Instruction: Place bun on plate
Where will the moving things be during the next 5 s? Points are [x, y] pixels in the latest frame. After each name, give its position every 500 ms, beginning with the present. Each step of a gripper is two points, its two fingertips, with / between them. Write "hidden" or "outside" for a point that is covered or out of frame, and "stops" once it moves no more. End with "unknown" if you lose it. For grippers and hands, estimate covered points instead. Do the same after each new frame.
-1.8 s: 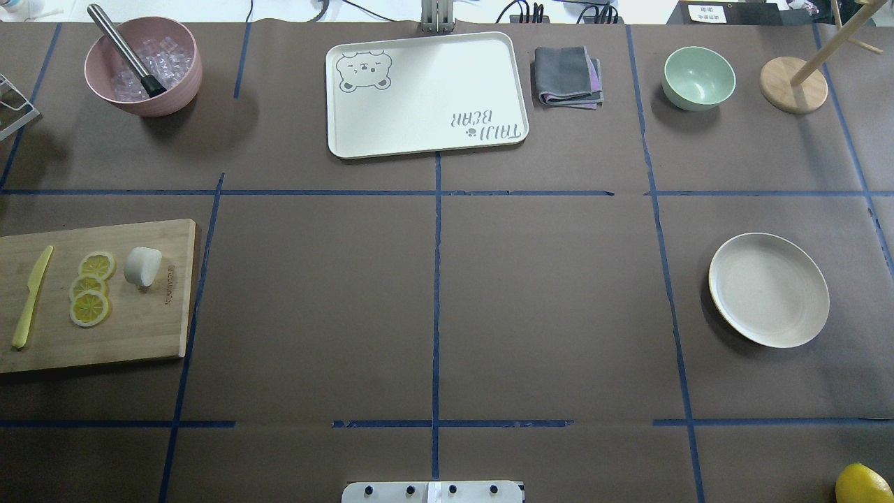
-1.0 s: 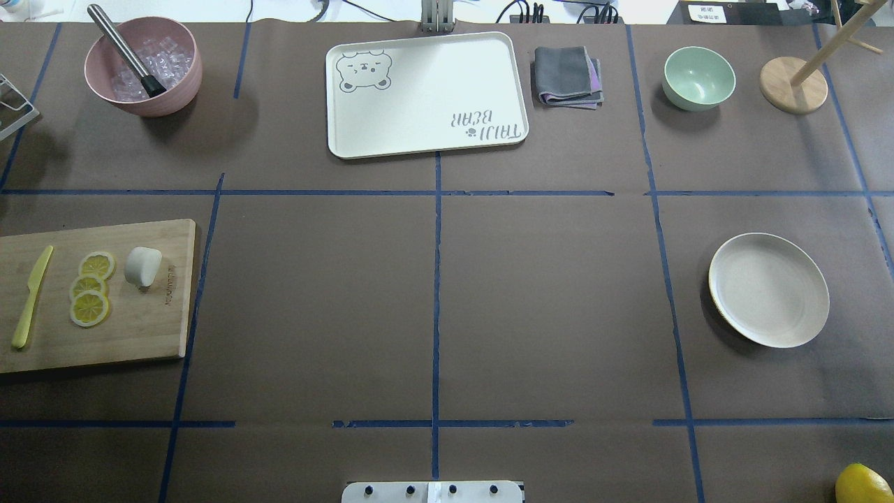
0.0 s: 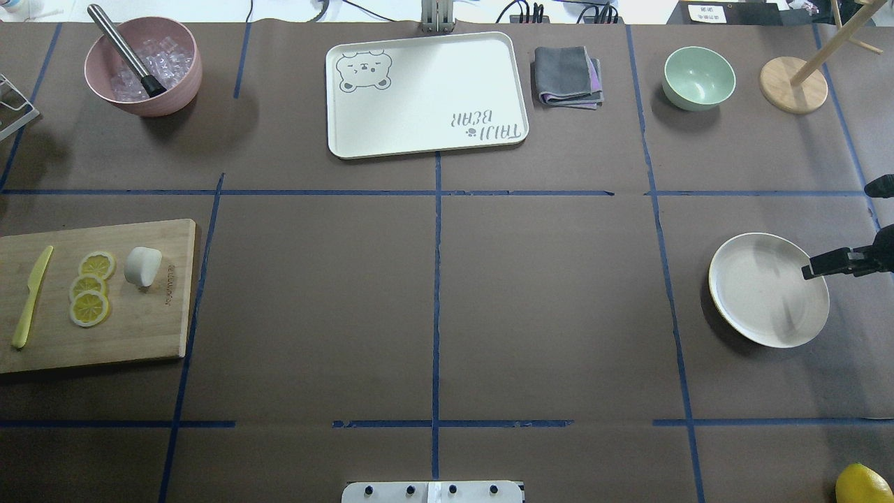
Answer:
round white plate: [768, 289] [768, 289] [765, 289] [721, 276] [637, 233] [510, 232] [445, 254] [432, 267] stops
robot's right gripper: [804, 274]/[850, 271] [801, 298]/[842, 295] [801, 295]/[815, 294] [783, 281]/[787, 280] [693, 217]/[695, 217] [552, 215]/[554, 215] [491, 253]/[494, 253] [481, 264]/[488, 264] [502, 219]/[545, 222] [659, 157]/[706, 150] [844, 170]/[890, 162]

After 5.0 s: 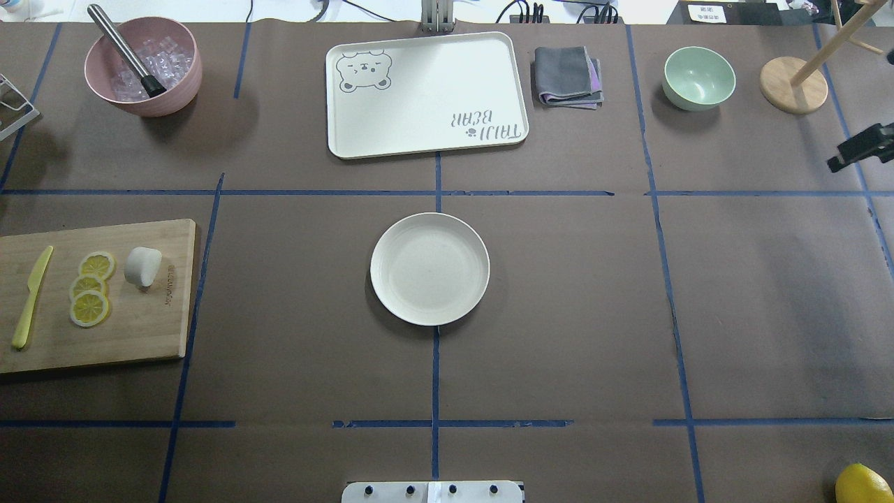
white bun: [143, 265] [143, 265] [143, 265] [144, 265] [150, 263] [156, 261] [168, 258] [276, 258] [384, 258] [426, 268] [441, 275]
robot's left gripper: outside outside [48, 225]/[103, 227] [121, 253]/[172, 256] [123, 260]/[174, 264] [141, 263]/[164, 265] [164, 254]/[173, 255] [254, 223]/[264, 222] [378, 249]/[389, 248] [434, 273]/[446, 273] [422, 269]/[457, 268]
robot's right gripper: [829, 167]/[875, 158] outside outside stops

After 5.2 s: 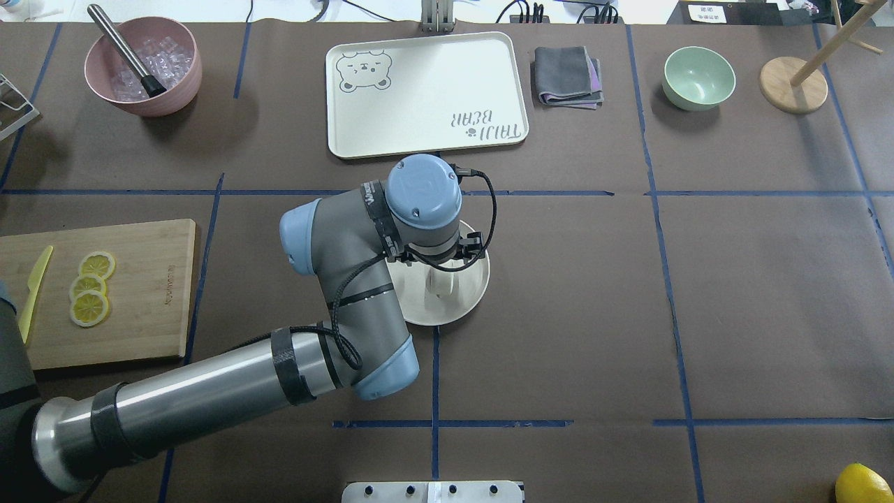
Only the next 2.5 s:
robot's left gripper: [412, 259]/[459, 257] [330, 215]/[383, 218] [118, 163]/[171, 172] outside outside outside

